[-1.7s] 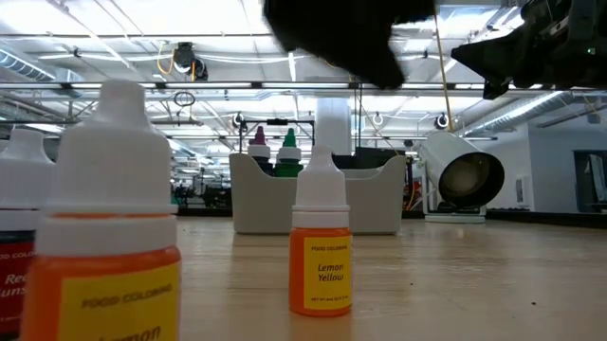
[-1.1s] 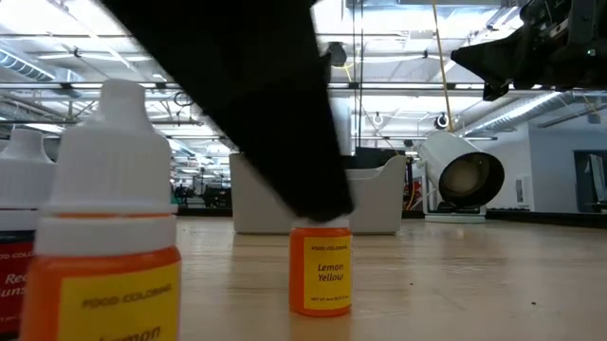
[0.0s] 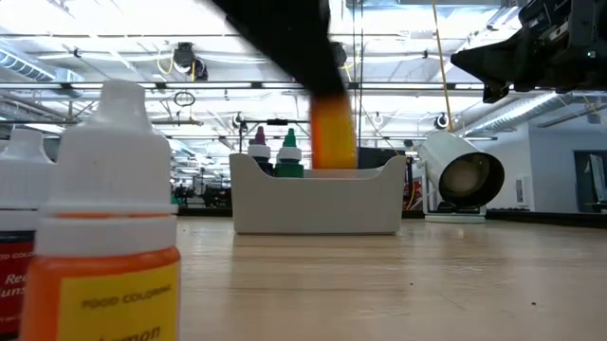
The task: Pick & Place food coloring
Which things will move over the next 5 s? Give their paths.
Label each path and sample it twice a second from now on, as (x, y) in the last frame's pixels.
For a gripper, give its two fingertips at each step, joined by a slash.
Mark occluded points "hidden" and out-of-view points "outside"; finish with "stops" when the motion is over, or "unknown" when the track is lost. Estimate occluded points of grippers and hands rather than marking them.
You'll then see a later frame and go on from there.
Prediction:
lemon yellow food coloring bottle: (331, 112) (276, 88) (221, 64) (333, 84) (353, 130) (351, 169) hidden hidden hidden hidden hidden
robot's left gripper: (325, 107)/(320, 102) (252, 1)/outside (225, 61)/(223, 53) (342, 66)/(347, 63) (356, 142)/(362, 141) (353, 172)/(359, 172) (349, 189)/(355, 189) (347, 188)/(358, 189) (347, 106)/(357, 100) outside (202, 39)/(201, 39)
robot's right gripper: (454, 67)/(454, 67) (454, 70)/(454, 70) (454, 70)/(454, 70) (454, 69)/(454, 69) (454, 71)/(454, 71) (453, 72)/(453, 72) (453, 73)/(453, 73) (453, 73)/(453, 73) (453, 76)/(453, 76) (454, 81)/(454, 81) (464, 75)/(464, 75)

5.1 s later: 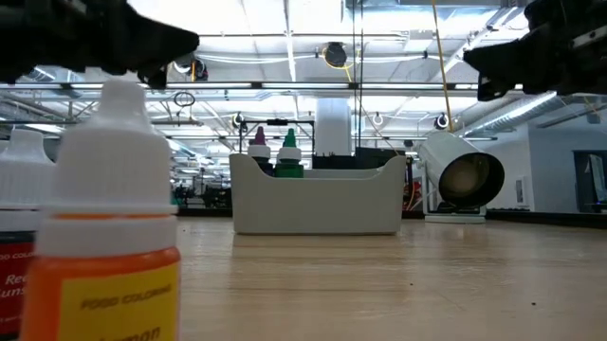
lemon yellow food coloring bottle: (106, 237) (106, 237) (106, 237) (106, 237) (106, 237) (128, 237) (120, 250) (120, 250) (119, 248) (116, 237) (107, 197)
robot's left gripper: (197, 37)/(197, 36) (181, 81)/(180, 81) (147, 68)/(147, 68) (133, 92)/(129, 88) (123, 97)/(118, 93) (124, 91)/(119, 88) stops
robot's right gripper: (467, 68)/(467, 68) (467, 61)/(467, 61) (459, 43)/(459, 43) outside outside (191, 69)/(198, 104) (211, 165)/(206, 173) (206, 167)/(205, 176) (204, 169)/(204, 175) (201, 171)/(202, 173) (186, 77)/(190, 85)

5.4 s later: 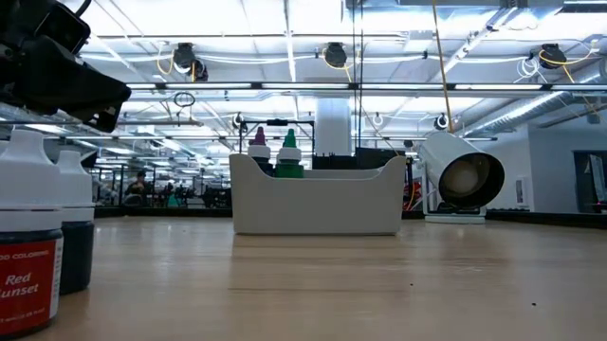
lemon yellow food coloring bottle: hidden (311, 20) (348, 57) (385, 95) (355, 133) hidden hidden hidden hidden hidden hidden
robot's left gripper: (128, 89)/(123, 86) (128, 91)/(123, 88) (130, 81)/(125, 77) (141, 58)/(137, 54) (148, 26)/(144, 24) (155, 35)/(152, 33) (155, 37)/(152, 35) (155, 53)/(152, 50) (155, 57)/(151, 54) (154, 68)/(151, 65) (159, 77)/(156, 74)
robot's right gripper: outside (313, 3)/(314, 6) (384, 19)/(383, 23) (386, 70)/(385, 71) (358, 117)/(359, 117) (335, 142)/(334, 142) (324, 171)/(324, 171) (324, 170)/(323, 169) (399, 10)/(396, 13) (458, 30)/(458, 30) (461, 50)/(461, 50)

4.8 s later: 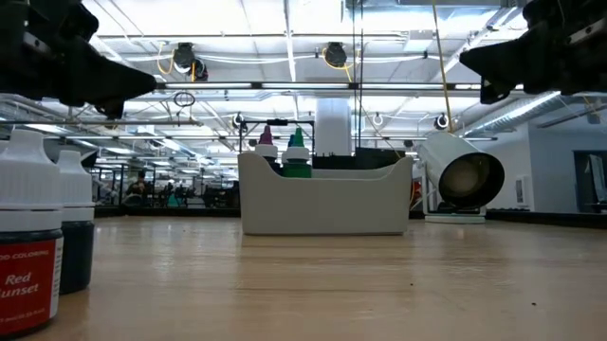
red sunset food coloring bottle: (24, 237) (24, 237) (24, 237) (24, 237) (24, 237) (33, 198) (85, 125) (165, 36) (238, 12) (306, 31) (347, 91)
taro purple food coloring bottle: (64, 224) (64, 224) (64, 224) (64, 224) (59, 224) (54, 227) stops
robot's left gripper: (157, 81)/(154, 79) (180, 14)/(174, 9) outside (93, 137)/outside (108, 236)/outside (9, 236)/outside outside outside (174, 39)/(166, 31) (277, 17)/(276, 9) (379, 105)/(382, 103)
robot's right gripper: (461, 51)/(460, 51) (461, 50)/(461, 50) (461, 50)/(461, 50) (461, 51)/(461, 51) (461, 52)/(461, 52) (461, 52)/(461, 52) (461, 52)/(461, 52) (461, 56)/(461, 56) (462, 65)/(461, 65) stops

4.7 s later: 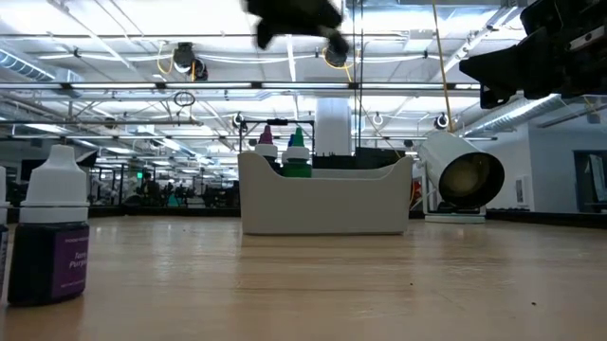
red sunset food coloring bottle: (334, 39) (356, 126) hidden hidden hidden hidden hidden hidden hidden hidden hidden
robot's left gripper: (336, 32)/(338, 27) (378, 143)/(382, 143) (367, 166)/(371, 166) (363, 191)/(368, 192) (363, 159)/(372, 160) outside (165, 34)/(165, 34) (142, 45)/(142, 44) (137, 73)/(136, 72) (136, 70)/(134, 68) (63, 48)/outside
robot's right gripper: (461, 61)/(461, 61) (461, 64)/(461, 65) (461, 65)/(461, 66) (461, 64)/(461, 65) (461, 64)/(461, 65) (461, 63)/(461, 63) (461, 63)/(461, 63) (464, 57)/(464, 58) (484, 39)/(483, 39) (483, 38)/(483, 38) (484, 34)/(483, 34)

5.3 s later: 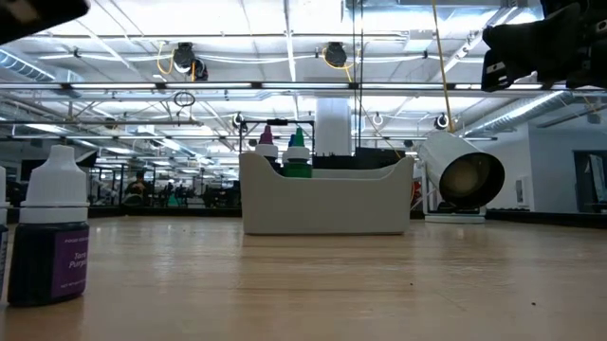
taro purple food coloring bottle: (52, 228) (59, 228) (64, 228) (68, 227) (75, 226) (117, 225) stops
blue food coloring bottle: (1, 232) (3, 232) (5, 231) (8, 230) (13, 228) (82, 56) (156, 2) (141, 71) (225, 48) (333, 84) (372, 136)
robot's left gripper: outside outside (18, 229)/outside (41, 225)/outside (17, 225)/outside (84, 73)/(62, 59) outside (133, 89)/(125, 83) (214, 51)/(212, 44) (345, 89)/(347, 86) (366, 149)/(369, 147)
robot's right gripper: (484, 31)/(483, 31) (484, 31)/(484, 31) (484, 32)/(484, 32) (484, 32)/(484, 32) (484, 32)/(484, 32) (484, 34)/(484, 34) (484, 37)/(484, 38) (484, 45)/(484, 45) (483, 45)/(482, 45) stops

